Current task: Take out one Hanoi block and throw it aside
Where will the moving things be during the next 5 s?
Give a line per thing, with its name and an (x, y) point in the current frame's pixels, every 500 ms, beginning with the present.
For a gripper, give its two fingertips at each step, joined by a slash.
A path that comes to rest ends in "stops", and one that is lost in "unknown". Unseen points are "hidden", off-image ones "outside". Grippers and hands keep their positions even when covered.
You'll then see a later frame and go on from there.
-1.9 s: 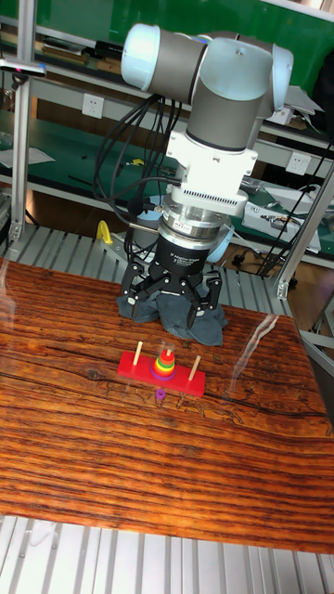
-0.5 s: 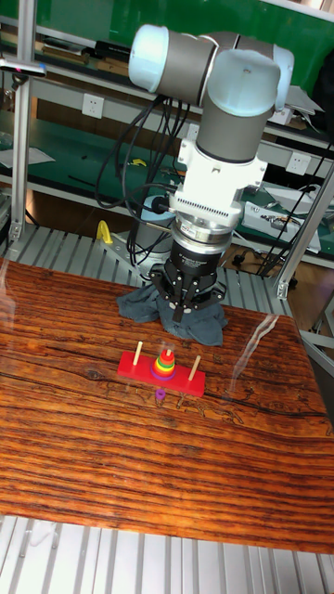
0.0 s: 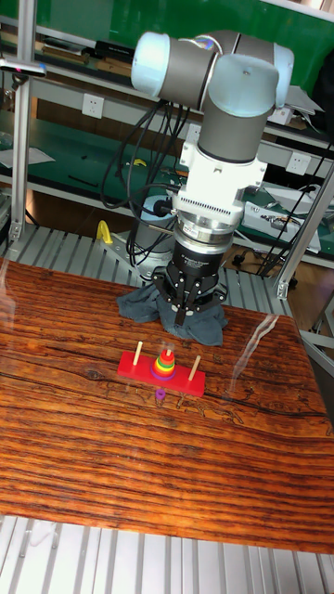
black two-finger gripper: (177, 324)/(181, 325) (174, 328)/(177, 329) (172, 331)/(176, 332) (174, 333)/(177, 334) (175, 334)/(178, 335) (175, 335)/(179, 336) (175, 337)/(179, 338) (177, 339)/(180, 340) (175, 338)/(181, 339) (173, 336)/(181, 337) (170, 335)/(182, 337)

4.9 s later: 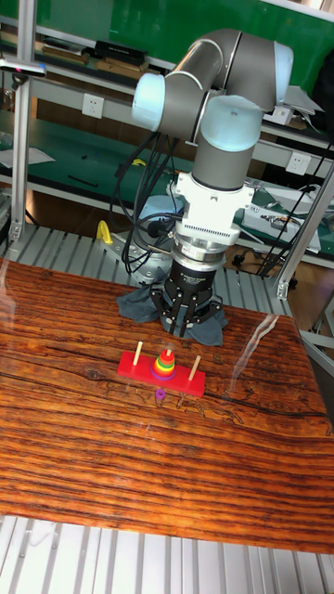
black two-finger gripper: (171, 334)/(182, 336) (170, 336)/(183, 339) (169, 339)/(184, 341) (168, 339)/(186, 342) (168, 340)/(188, 343) (166, 341)/(187, 345) (164, 343)/(184, 347) (162, 345)/(182, 349) (162, 347)/(182, 351) (161, 350)/(181, 353) (160, 352)/(180, 355)

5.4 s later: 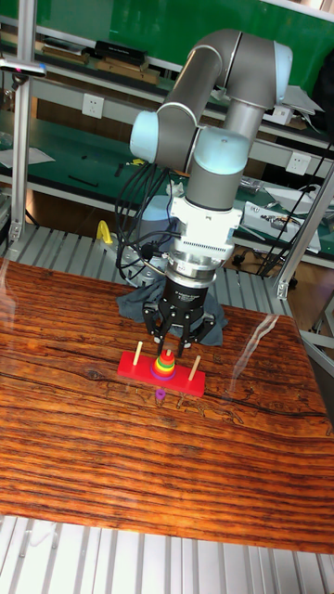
black two-finger gripper: (159, 354)/(180, 357) (161, 352)/(182, 354) (164, 348)/(185, 351) (167, 345)/(188, 347) (172, 341)/(193, 345) (171, 340)/(192, 344) (171, 339)/(191, 343) (170, 337)/(189, 342) (169, 332)/(184, 336) (166, 330)/(180, 334) (165, 335)/(180, 339)

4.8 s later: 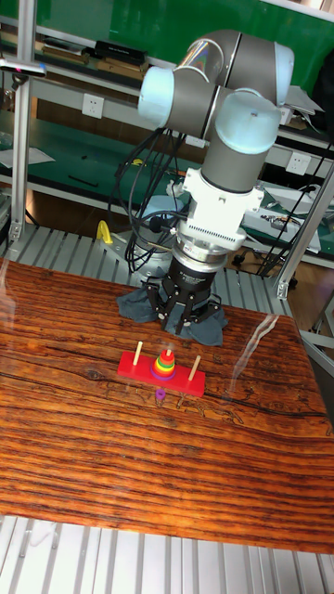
black two-finger gripper: (163, 329)/(178, 334) (167, 345)/(183, 348) (167, 350)/(182, 354) (165, 351)/(181, 355) (163, 353)/(181, 357) (162, 354)/(180, 358) (161, 355)/(179, 359) (160, 355)/(178, 360) stops

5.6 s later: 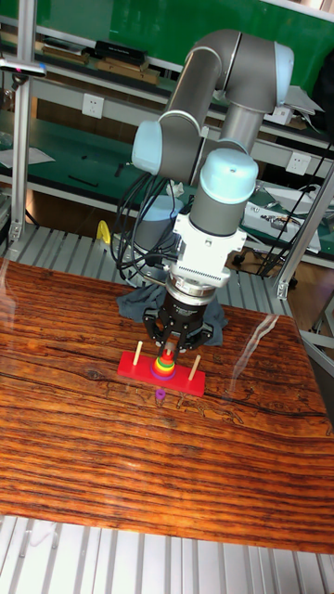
small red ring: (168, 355) (168, 351) (169, 348) (167, 355) (164, 369) (162, 375) (162, 379) (161, 383) (159, 389) (157, 395) (155, 401)
black two-finger gripper: (160, 357)/(174, 360) (161, 353)/(175, 356) (161, 350)/(176, 353) (159, 357)/(174, 360) (155, 370)/(171, 374) (154, 376)/(170, 380) (153, 380)/(169, 384) (152, 384)/(169, 388) (153, 383)/(165, 386) (154, 382)/(162, 384) (154, 381)/(158, 382)

